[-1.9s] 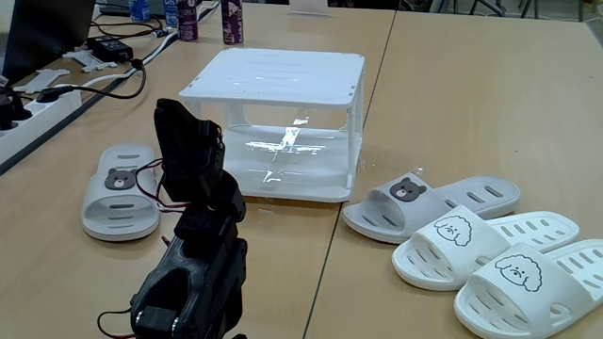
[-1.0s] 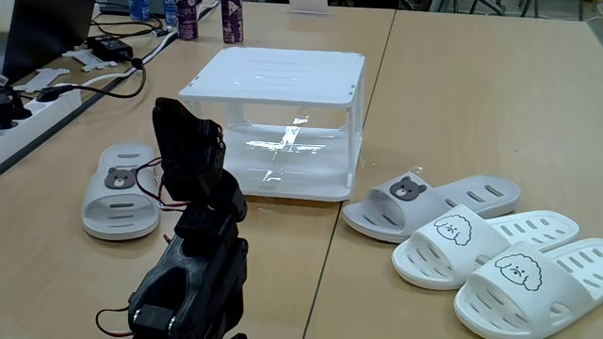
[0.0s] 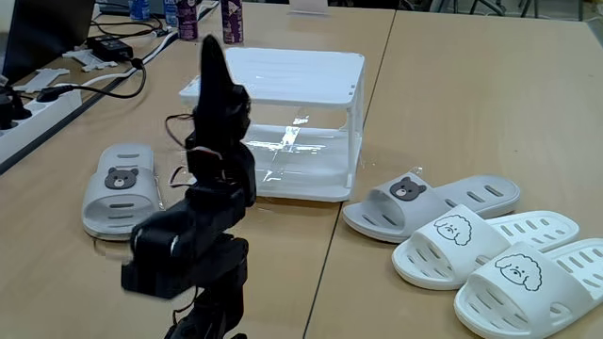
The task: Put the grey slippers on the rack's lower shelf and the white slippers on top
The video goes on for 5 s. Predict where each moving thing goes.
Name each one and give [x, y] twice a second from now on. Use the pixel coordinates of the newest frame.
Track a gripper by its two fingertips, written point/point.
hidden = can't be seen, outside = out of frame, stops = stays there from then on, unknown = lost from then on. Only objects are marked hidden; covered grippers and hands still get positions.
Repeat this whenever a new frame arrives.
grey slipper with bear face: [122, 192] [122, 192] [122, 192] [122, 192] [122, 192] [122, 192] [123, 190] [125, 186] [125, 181] [122, 174] [158, 191]
gripper: [211, 35]/[211, 35] [278, 99]/[278, 99] [226, 173]/[226, 173] [133, 214]/[133, 223] [128, 201]/[127, 215] [127, 193]/[126, 208] [120, 183]/[120, 197] [133, 164]/[132, 178] [123, 160]/[123, 164] [127, 147]/[127, 148] [164, 156]/[164, 156]

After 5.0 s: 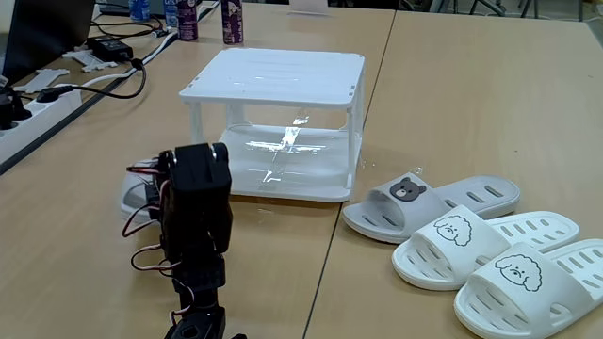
grey slipper with bear face: [158, 191] [193, 178] [202, 186] [211, 187] [220, 177] [229, 166] [237, 156] [238, 152] [237, 154] [236, 157] [236, 159]
gripper: [164, 156]/[164, 156] [202, 143]/[202, 144] [218, 163]/[218, 163] [217, 154]/[217, 154] [229, 142]/[229, 142] [233, 133]/[233, 133] [252, 124]/[252, 124] [253, 118]/[253, 118] [253, 130]/[250, 144] [251, 129]/[246, 153] [241, 134]/[236, 159]

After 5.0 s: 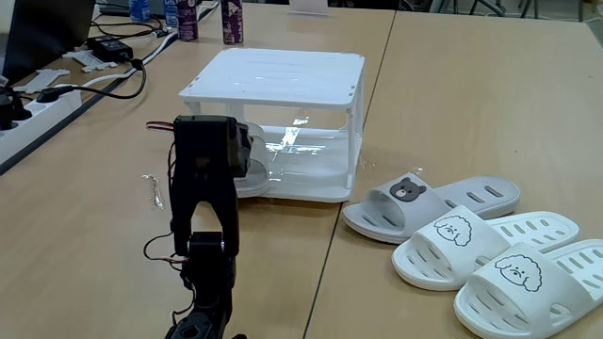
grey slipper with bear face: [430, 206] [430, 206] [430, 206] [430, 206] [430, 206] [431, 206] [437, 205] [442, 197] [433, 162] [393, 187] [367, 199]
gripper: [241, 134]/[236, 159] [235, 108]/[232, 125] [240, 146]/[240, 146] [317, 204]/[317, 205] [365, 177]/[362, 188] [398, 178]/[394, 190] [431, 174]/[427, 185] [428, 176]/[428, 177] [421, 128]/[421, 129] [374, 154]/[374, 155] [331, 161]/[331, 162]

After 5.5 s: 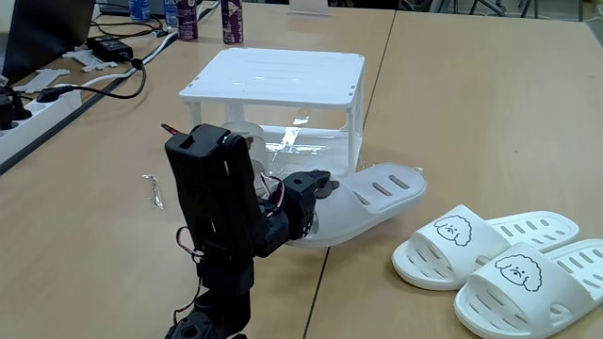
grey slipper with bear face: [346, 204] [316, 195] [267, 189] [272, 186] [283, 171] [295, 157] [303, 156] [305, 162] stops
gripper: [331, 175]/[331, 176] [299, 166]/[299, 167] [249, 161]/[249, 162] [257, 161]/[257, 162] [280, 138]/[280, 139] [293, 126]/[293, 127] [289, 116]/[289, 116] [303, 131]/[301, 141] [298, 129]/[292, 153] [306, 118]/[302, 135] [331, 150]/[331, 150]

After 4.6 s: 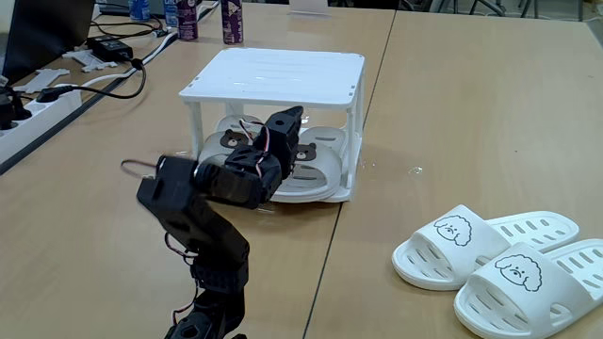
white slipper with dog drawing: [481, 247] [481, 247] [481, 247] [481, 247] [485, 245] [493, 242] [528, 189] [497, 121] [365, 63] [239, 48] [218, 55]
gripper: [302, 109]/[302, 112] [345, 171]/[345, 171] [392, 235]/[392, 235] [431, 214]/[426, 228] [466, 211]/[460, 234] [484, 211]/[483, 213] [522, 157]/[521, 158] [497, 82]/[497, 82] [370, 6]/[369, 7] [222, 5]/[222, 6] [227, 22]/[226, 23]

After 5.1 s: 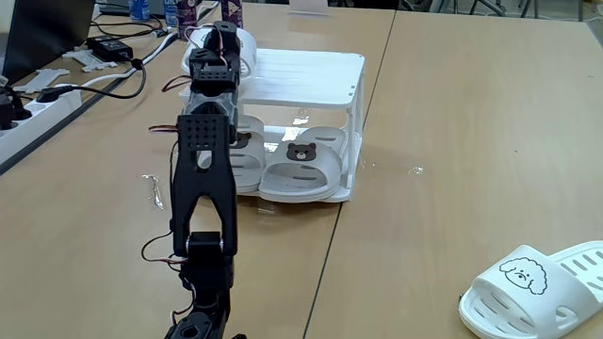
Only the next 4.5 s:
white slipper with dog drawing: [220, 57] [241, 62] stops
gripper: [227, 27]/[227, 27] [249, 30]/[247, 41] [246, 34]/[242, 57] [282, 3]/[281, 10] [307, 119]/[307, 119] [335, 207]/[335, 208] [431, 274]/[430, 276] [485, 263]/[480, 276] [527, 274]/[520, 292] [553, 251]/[544, 273]

